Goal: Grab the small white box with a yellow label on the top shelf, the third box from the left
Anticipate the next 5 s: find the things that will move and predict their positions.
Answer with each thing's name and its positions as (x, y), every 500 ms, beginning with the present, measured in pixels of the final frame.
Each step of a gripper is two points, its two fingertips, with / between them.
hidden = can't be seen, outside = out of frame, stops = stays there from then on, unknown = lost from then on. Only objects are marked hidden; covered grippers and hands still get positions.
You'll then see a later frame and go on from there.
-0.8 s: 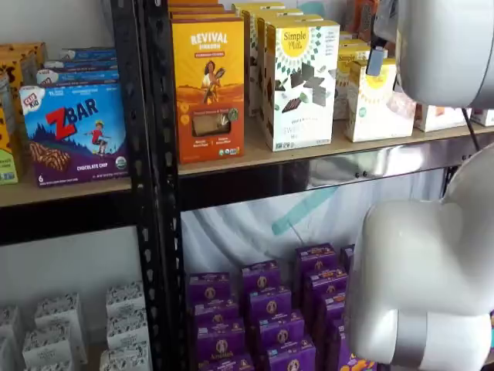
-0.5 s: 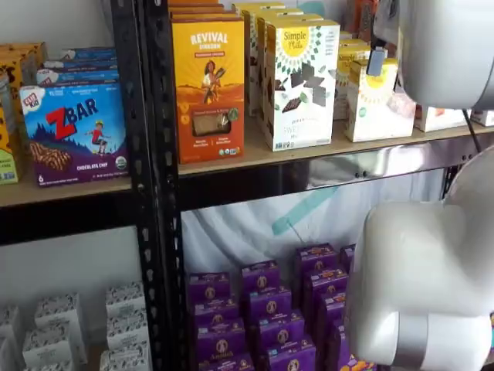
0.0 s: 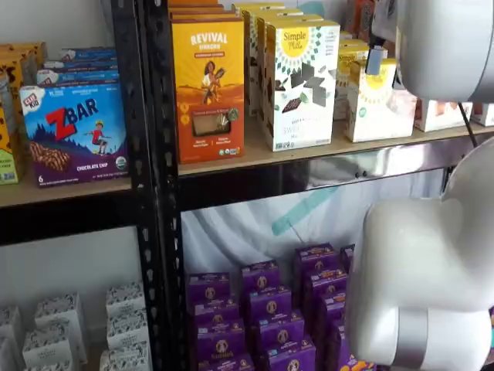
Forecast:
robot gripper: (372, 73)/(398, 87) (367, 58)/(390, 77) (363, 43)/(383, 66) (364, 53)/(384, 77) (364, 63)/(384, 89) (365, 73)/(385, 100) (365, 75)/(384, 102) (368, 79)/(382, 102) (372, 85)/(382, 101) (376, 89)/(383, 101) (379, 91)/(386, 102)

